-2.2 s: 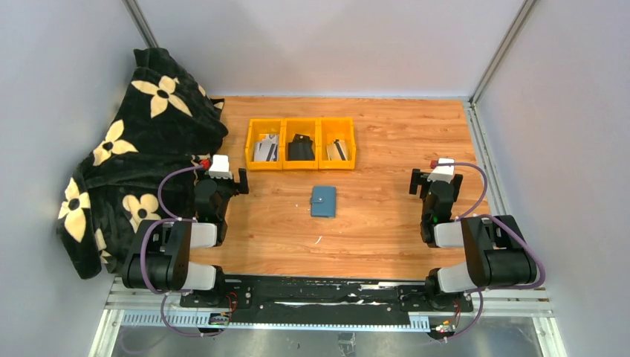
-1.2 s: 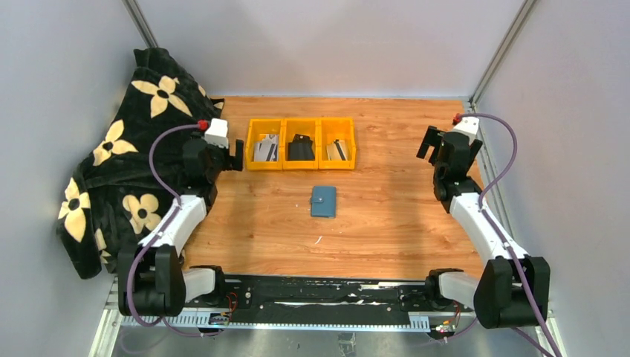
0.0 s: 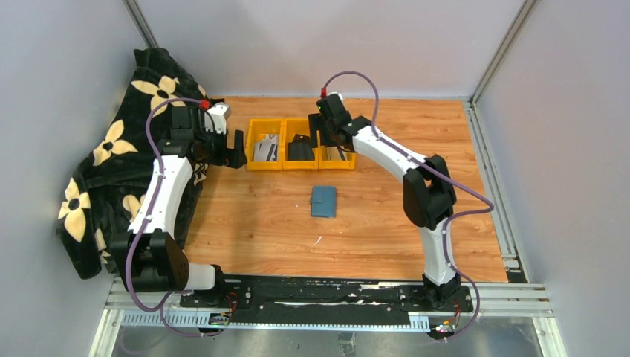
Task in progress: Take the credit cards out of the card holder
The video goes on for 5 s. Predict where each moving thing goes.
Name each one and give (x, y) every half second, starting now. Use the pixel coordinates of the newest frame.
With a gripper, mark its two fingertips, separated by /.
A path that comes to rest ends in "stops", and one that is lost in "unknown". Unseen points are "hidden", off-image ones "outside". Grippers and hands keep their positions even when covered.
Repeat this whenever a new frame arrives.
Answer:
blue card holder: (324, 201) (324, 201) (324, 203) (325, 207) (327, 212) (327, 212) hidden hidden hidden (304, 208) (291, 191)
yellow three-compartment bin: (300, 144) (306, 145) (316, 152) (328, 167) stops
robot's left gripper: (221, 154)/(246, 159) (226, 159)/(250, 164) (228, 160)/(252, 166) (227, 160)/(251, 167) (227, 163)/(251, 170) (226, 163)/(250, 171) (225, 162)/(249, 170) (224, 160)/(249, 169) (236, 165)/(259, 174) (260, 187)/(279, 190) (269, 186)/(284, 184)
robot's right gripper: (314, 142)/(335, 139) (317, 148)/(329, 146) (333, 158)/(339, 158) (347, 177)/(353, 177) (343, 176)/(349, 176) (332, 176)/(354, 176) (314, 212)/(338, 209) (313, 217)/(336, 214) (315, 222)/(335, 219) (299, 219)/(317, 213) (283, 199)/(301, 191)

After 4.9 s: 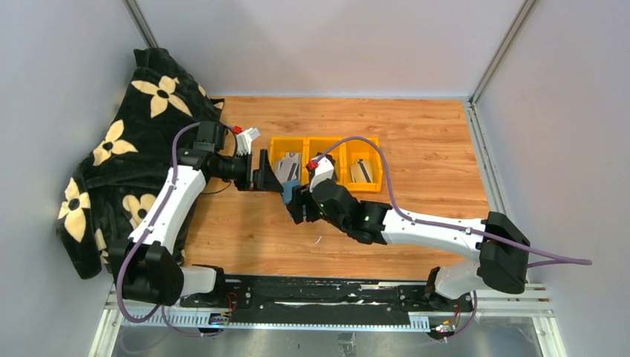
blue card holder: (293, 194) (284, 183) (282, 181) (283, 181) (283, 182) (282, 188) (290, 165) (281, 161) (281, 168) (283, 196) (280, 193)
robot's left gripper: (266, 189)/(283, 188) (274, 177)/(282, 175) (277, 171)/(278, 170) (278, 167)/(278, 167) (277, 171)/(277, 171) (275, 173)/(278, 177) (271, 173)/(279, 182) (275, 177)/(277, 179) (269, 182)/(270, 183) (269, 205)/(270, 208) (267, 202)/(268, 205)
robot's right gripper: (288, 205)/(306, 198) (275, 191)/(294, 183) (269, 199)/(290, 187) (289, 189)/(299, 177) (284, 194)/(284, 186) (282, 179)/(282, 179) (294, 156)/(294, 155) (285, 153)/(285, 152) (292, 151)/(291, 140) (285, 184)/(282, 165) (285, 200)/(283, 182)

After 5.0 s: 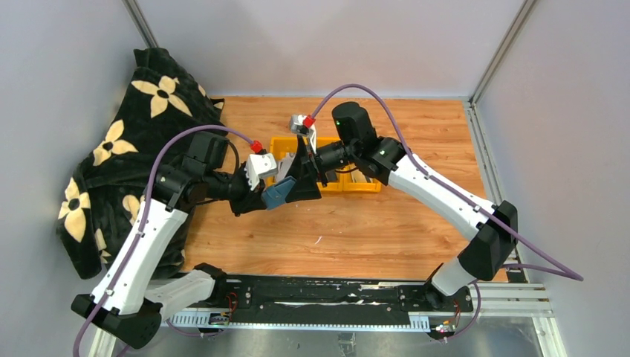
blue card holder: (280, 193) (282, 194) (290, 184) (291, 178) (281, 172) (268, 165) (270, 168) (271, 167) (268, 166) (257, 159) (256, 159)
robot's left gripper: (266, 202)/(268, 205) (264, 187)/(274, 216) (275, 183)/(283, 200) (276, 177)/(278, 181) (268, 176)/(271, 179) (255, 169)/(259, 171) (261, 171)/(264, 173) (262, 169)/(265, 171) (259, 166)/(262, 168) (242, 156)/(246, 159) (248, 161)/(251, 163)
robot's right gripper: (285, 200)/(283, 182) (280, 185)/(280, 184) (297, 174)/(297, 172) (295, 170)/(296, 168) (294, 148)/(315, 140) (265, 171)/(285, 163) (266, 164)/(280, 159) (275, 158)/(275, 158) (277, 158)/(277, 158) (284, 162)/(286, 162) (257, 167)/(272, 163)

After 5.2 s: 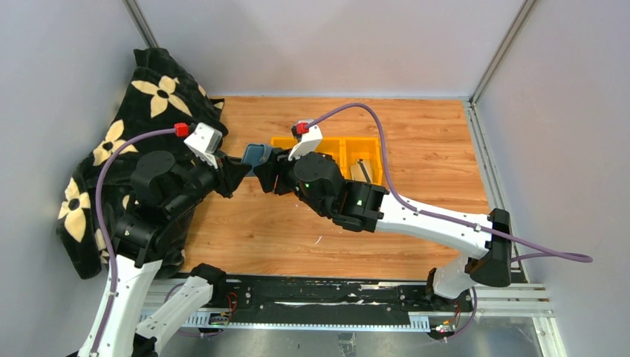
blue card holder: (258, 160) (258, 159) (260, 158) (261, 159) (260, 159) (255, 158) (248, 155) (240, 156) (247, 169) (259, 176) (271, 179)
robot's left gripper: (248, 161)/(252, 163) (248, 158)/(252, 161) (250, 159)/(253, 161) (251, 159)/(255, 161) (251, 159)/(254, 161) (248, 157)/(252, 158) (239, 152)/(243, 154) (232, 148)/(237, 151) (239, 159)/(242, 163) (251, 164)/(253, 168) (259, 168)/(260, 172)
robot's right gripper: (255, 167)/(270, 164) (258, 159)/(273, 158) (258, 154)/(274, 153) (259, 150)/(274, 150) (265, 152)/(273, 152) (261, 149)/(264, 150) (256, 148)/(256, 148) (260, 152)/(260, 152) (261, 167)/(276, 155) (292, 206)/(303, 183) (285, 199)/(292, 171)

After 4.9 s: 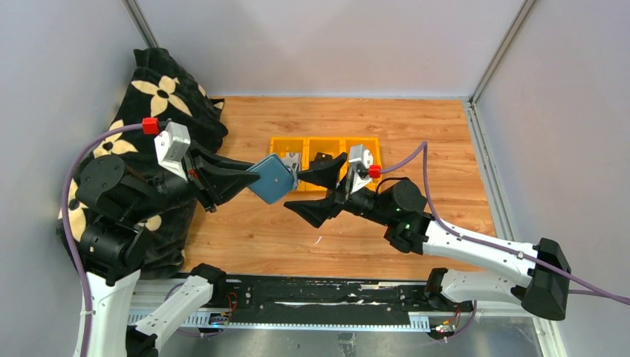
blue card holder: (271, 179) (274, 179) (275, 183) (277, 182) (282, 176) (274, 196) (276, 194) (283, 181) (286, 180) stops
robot's left gripper: (258, 168)/(260, 172) (259, 168)/(261, 172) (261, 170)/(262, 174) (260, 172)/(261, 176) (260, 181)/(270, 204) (259, 182)/(263, 191) (262, 184)/(263, 185) (270, 175)/(270, 175) (272, 175)/(272, 175) stops
robot's right gripper: (285, 201)/(292, 174) (284, 186)/(290, 161) (291, 175)/(294, 157) (294, 158)/(294, 158) (280, 151)/(280, 151) (269, 169)/(269, 169) (276, 183)/(278, 166) (304, 207)/(307, 184) (297, 201)/(298, 184) (293, 185)/(293, 170) (294, 175)/(291, 161)

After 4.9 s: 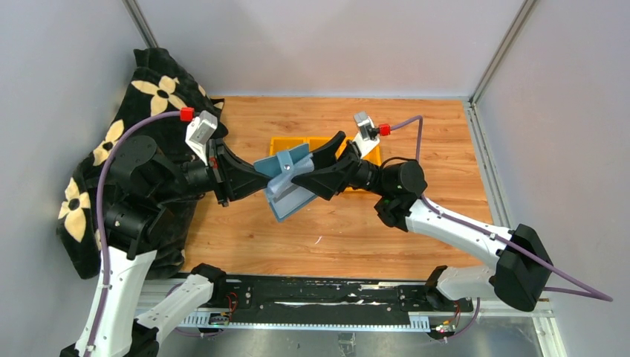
blue card holder: (287, 181) (290, 188) (292, 191) (288, 181) (283, 182) (279, 180) (275, 176) (276, 172) (277, 170) stops
robot's left gripper: (275, 178)/(275, 178) (276, 177)/(277, 181) (268, 191)/(271, 207) (270, 191)/(273, 208) (262, 170)/(269, 181) (260, 169)/(267, 183) (260, 168)/(261, 169) (264, 162)/(264, 163) stops
robot's right gripper: (293, 176)/(290, 161) (291, 168)/(291, 168) (291, 171)/(291, 171) (287, 167)/(287, 167) (282, 168)/(282, 168) (274, 169)/(274, 169) (276, 174)/(271, 164) (294, 203)/(290, 191) (293, 195)/(292, 188) (296, 195)/(296, 188) (297, 192)/(297, 186)

